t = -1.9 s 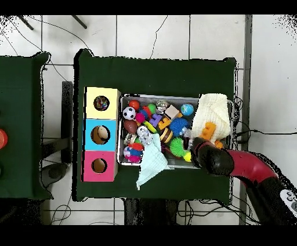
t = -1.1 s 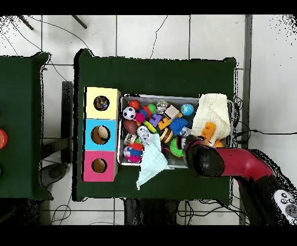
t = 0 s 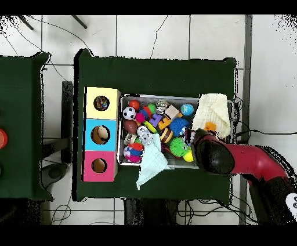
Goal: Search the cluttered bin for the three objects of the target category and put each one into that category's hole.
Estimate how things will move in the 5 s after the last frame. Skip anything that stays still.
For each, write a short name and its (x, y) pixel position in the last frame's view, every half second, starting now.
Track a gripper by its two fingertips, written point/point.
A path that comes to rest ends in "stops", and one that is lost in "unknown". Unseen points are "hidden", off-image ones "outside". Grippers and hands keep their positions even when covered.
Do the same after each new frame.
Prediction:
cream cloth: (211, 118) (211, 118) (211, 118) (211, 118) (211, 118) (211, 118) (208, 119) (207, 121) (207, 121) (206, 120) (199, 118)
yellow smiley ball: hidden hidden hidden hidden hidden hidden hidden (218, 110) (217, 110) (217, 110) (212, 110)
gripper: (192, 128)/(201, 128) (205, 116)/(215, 116) (214, 111)/(223, 111) (215, 111)/(225, 111) (213, 115)/(222, 115) (209, 118)/(218, 117) (205, 116)/(213, 115) (203, 115)/(211, 114) (207, 114)/(208, 114) (205, 114)/(206, 114) (192, 115)/(193, 115)

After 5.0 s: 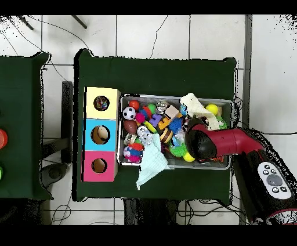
long orange building block: hidden hidden hidden hidden (182, 160) (185, 161) (188, 157) (190, 146) (192, 140) stops
gripper: (192, 116)/(192, 115) (183, 122)/(184, 121) (178, 128)/(179, 128) (174, 131)/(174, 131) (183, 132)/(183, 132) (190, 138)/(191, 138) (193, 135)/(194, 135) (192, 120)/(201, 122) (193, 112)/(202, 114) (190, 107)/(199, 109) (189, 105)/(197, 107)

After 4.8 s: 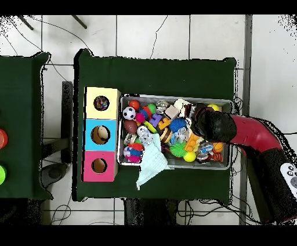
cream cloth: (196, 122) (196, 122) (196, 122) (197, 122) (197, 122) (197, 122) (195, 122) (188, 121) (180, 122) (172, 127) (167, 133)
yellow smiley ball: (213, 110) (213, 110) (213, 110) (214, 110) hidden hidden (219, 110) stops
gripper: (189, 106)/(198, 107) (186, 107)/(195, 108) (184, 108)/(193, 109) (186, 106)/(194, 107) (186, 102)/(195, 103) (187, 102)/(193, 103) (187, 103)/(191, 103) (178, 106)/(178, 106) (164, 114)/(164, 114) (160, 121)/(160, 121) (151, 132)/(151, 132)

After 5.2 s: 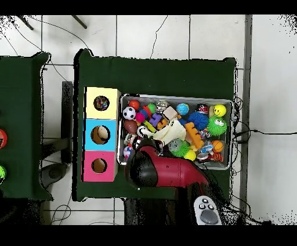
cream cloth: (166, 136) (171, 141) (174, 141) (174, 141) (174, 141) (173, 142) (173, 142) (173, 141) stops
gripper: (151, 136)/(151, 136) (166, 146)/(166, 146) (170, 150)/(171, 150) (167, 148)/(176, 152) (175, 145)/(184, 148) (186, 144)/(194, 149) (183, 143)/(191, 147) (184, 134)/(192, 138) (191, 127)/(200, 130) (198, 116)/(207, 118) (197, 112)/(206, 112)

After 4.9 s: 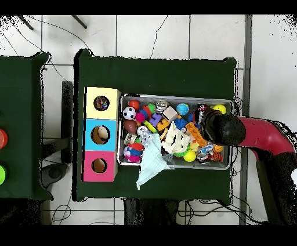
gripper: (199, 111)/(208, 112) (194, 113)/(203, 113) (191, 111)/(200, 111) (189, 109)/(197, 109) (192, 110)/(201, 109) (196, 114)/(205, 112) (191, 126)/(200, 123) (186, 130)/(194, 128) (180, 131)/(188, 128) (182, 131)/(189, 128) (196, 123)/(205, 120)

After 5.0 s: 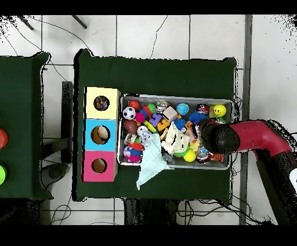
gripper: (197, 123)/(206, 120) (199, 121)/(208, 117) (194, 122)/(203, 118) (190, 125)/(198, 122) (189, 126)/(196, 123) (192, 124)/(194, 123) (193, 122)/(193, 121) (189, 126)/(190, 126) (176, 129)/(176, 129) (174, 129)/(175, 129) (174, 132)/(182, 128)

